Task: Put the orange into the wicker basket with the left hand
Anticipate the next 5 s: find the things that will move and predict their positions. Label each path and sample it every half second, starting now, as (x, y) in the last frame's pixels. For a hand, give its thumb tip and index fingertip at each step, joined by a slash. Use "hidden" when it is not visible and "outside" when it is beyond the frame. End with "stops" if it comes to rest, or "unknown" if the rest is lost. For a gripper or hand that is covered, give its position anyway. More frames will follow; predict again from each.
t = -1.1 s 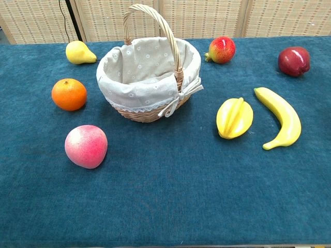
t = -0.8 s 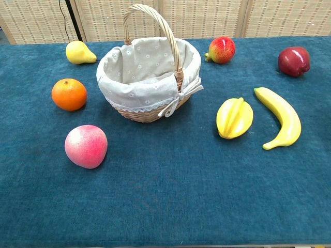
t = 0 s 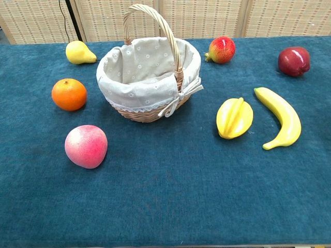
orange: (69, 95) (69, 95) (69, 95) (69, 95) (69, 95) (69, 96) (57, 62) (72, 39) (106, 36) (125, 42) (133, 55)
left robot hand: outside outside (16, 100)/(39, 44) (44, 108)/(68, 56) (65, 115)/(88, 66) (71, 113)/(86, 85) (63, 81)/(76, 51) (78, 59)/(91, 28) (110, 55)/(124, 25) (125, 59)/(141, 25) (103, 56)/(131, 7)

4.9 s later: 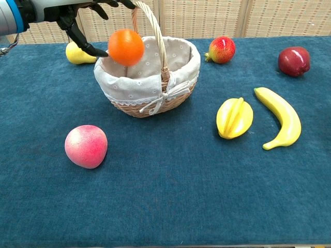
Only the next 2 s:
orange: (126, 48) (163, 85) (156, 80) stops
left robot hand: (108, 55)/(134, 8) (85, 62)/(117, 4) outside outside outside

